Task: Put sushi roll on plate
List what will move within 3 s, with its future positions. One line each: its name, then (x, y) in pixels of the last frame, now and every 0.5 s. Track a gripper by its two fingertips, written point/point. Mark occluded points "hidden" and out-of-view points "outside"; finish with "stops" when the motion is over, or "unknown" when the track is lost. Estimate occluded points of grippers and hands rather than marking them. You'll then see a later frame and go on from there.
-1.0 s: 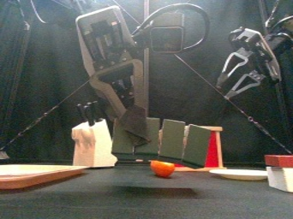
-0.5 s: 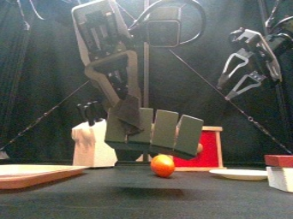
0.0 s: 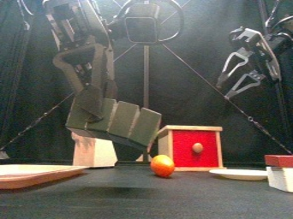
green toy sushi roll: (114, 123) (56, 124) (30, 131) (22, 143) (17, 161) (13, 161) (13, 161)
left gripper: (95, 121)/(106, 123) (35, 120)/(56, 122) (6, 127)/(30, 129) (0, 136)/(22, 138) (0, 143)/(17, 147) stops

